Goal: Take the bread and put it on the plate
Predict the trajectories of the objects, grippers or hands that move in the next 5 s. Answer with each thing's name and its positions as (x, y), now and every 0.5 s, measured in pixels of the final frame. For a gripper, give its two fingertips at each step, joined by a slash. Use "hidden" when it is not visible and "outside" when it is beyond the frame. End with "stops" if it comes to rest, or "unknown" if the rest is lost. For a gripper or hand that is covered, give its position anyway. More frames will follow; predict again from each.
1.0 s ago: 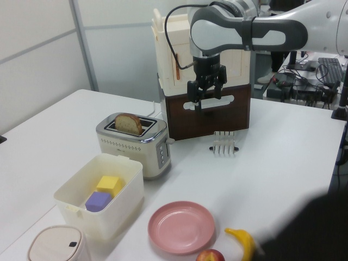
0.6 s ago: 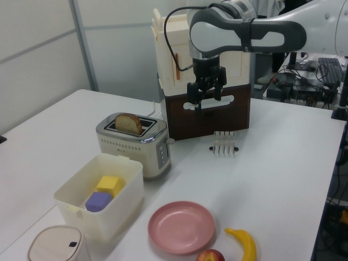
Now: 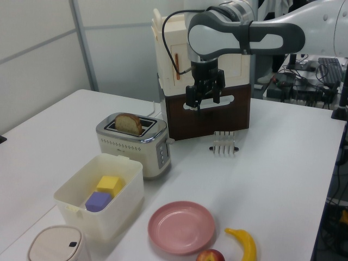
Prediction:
slice of bread: (129, 134) (129, 134) (129, 134) (129, 134) (129, 134) (129, 134) (129, 133) (127, 131) (119, 99) (123, 91) (157, 139)
gripper: (216, 103)/(198, 115) (211, 108)/(194, 121) (205, 107)/(189, 119) (205, 107)/(189, 120) (187, 107)/(171, 119) (160, 111)/(145, 124) (145, 117)/(133, 128) (134, 123)/(132, 125) (125, 94)/(123, 95) (130, 82)/(128, 83) (159, 126)/(158, 127)

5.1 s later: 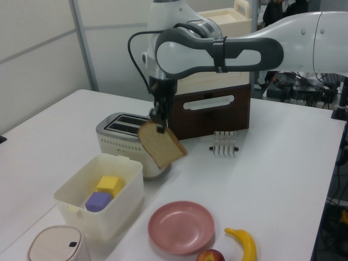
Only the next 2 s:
slice of bread: (161, 144) (185, 183) (171, 209) (180, 211) (180, 211)
gripper: (162, 130)/(161, 132) (182, 166)/(182, 167) (180, 179)/(179, 192) (191, 146)/(185, 163) (209, 117)/(194, 132)

